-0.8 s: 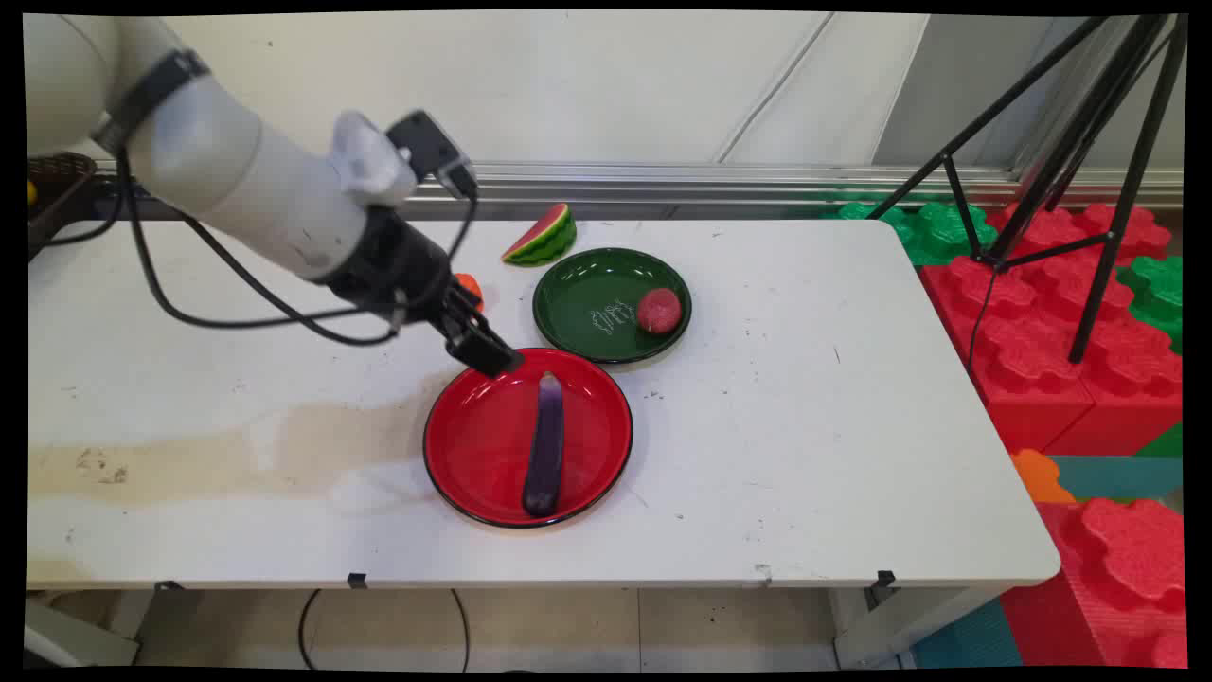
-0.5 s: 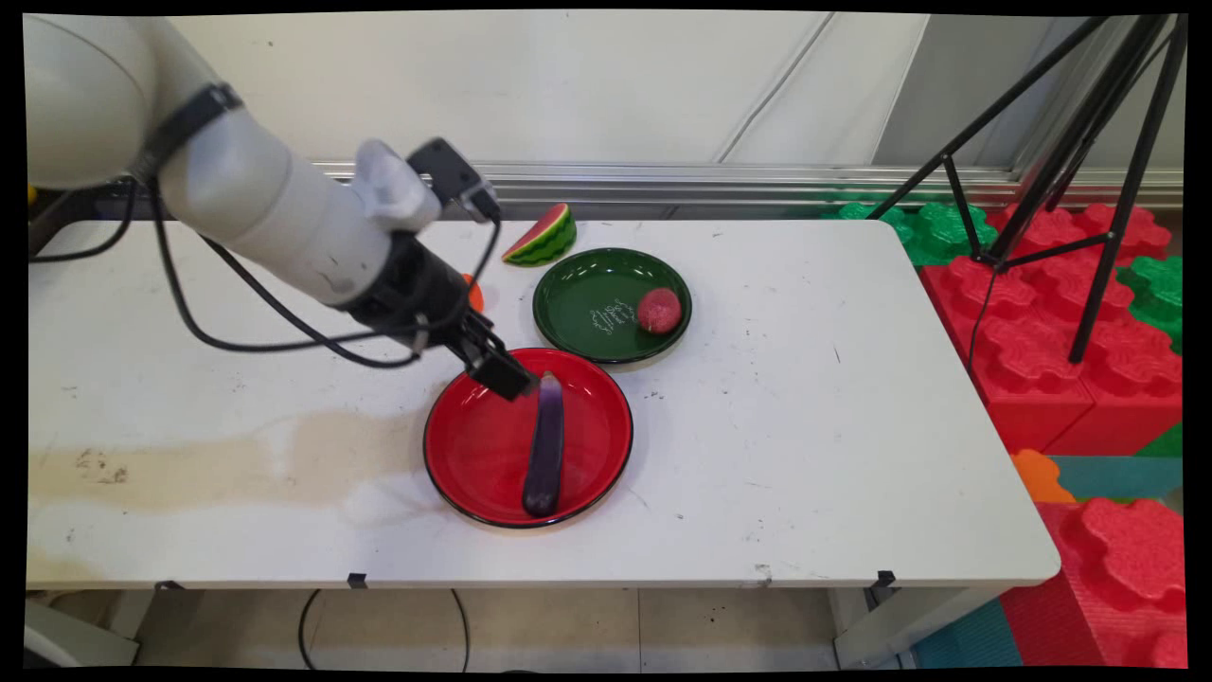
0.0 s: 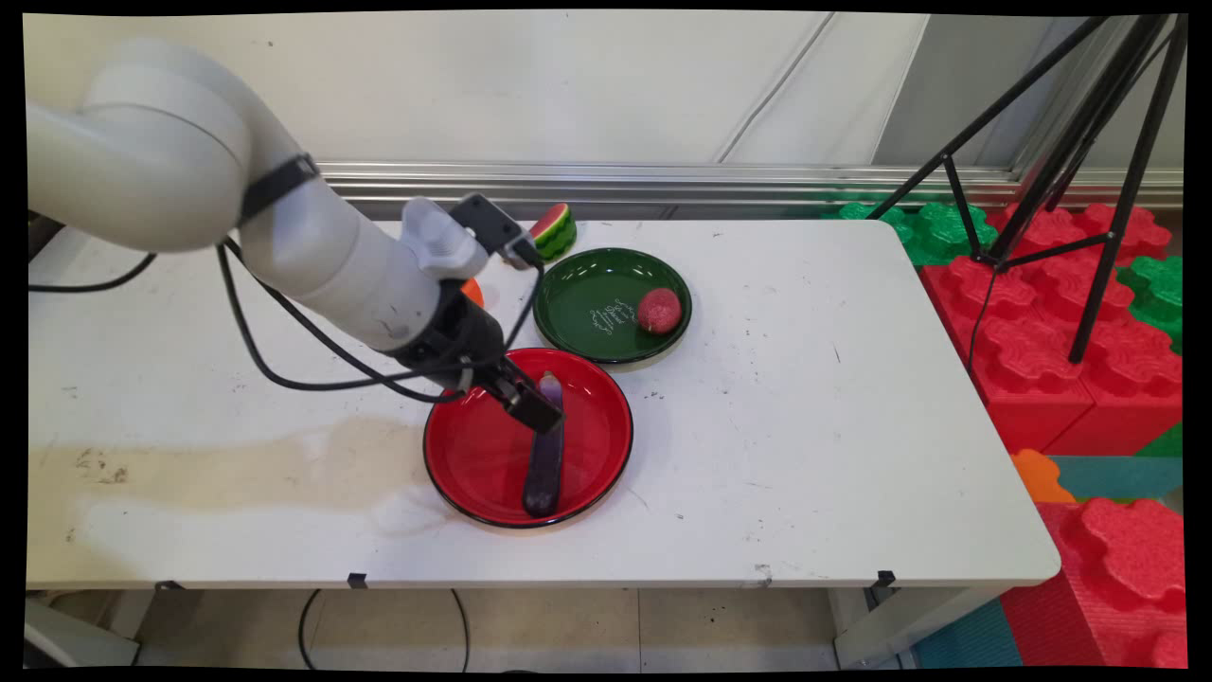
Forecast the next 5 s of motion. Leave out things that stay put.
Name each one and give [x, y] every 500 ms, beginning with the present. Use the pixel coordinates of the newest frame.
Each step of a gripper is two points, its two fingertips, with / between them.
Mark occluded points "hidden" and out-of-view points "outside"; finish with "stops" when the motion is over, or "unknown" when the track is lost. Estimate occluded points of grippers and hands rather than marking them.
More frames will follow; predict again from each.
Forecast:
purple eggplant: [545, 447] [545, 447] [545, 447] [544, 450] [542, 452] [541, 442] [534, 413] [513, 370] [465, 330] [430, 314] [423, 321]
black robot gripper: [549, 426]/[534, 415] [564, 446]/[535, 431] [577, 462]/[536, 445] [574, 457]/[538, 444] [572, 452]/[541, 442] [569, 438]/[541, 430] [561, 412]/[536, 404] [535, 375]/[520, 362] [484, 340]/[477, 321] [445, 326]/[443, 305] [434, 335]/[432, 312]

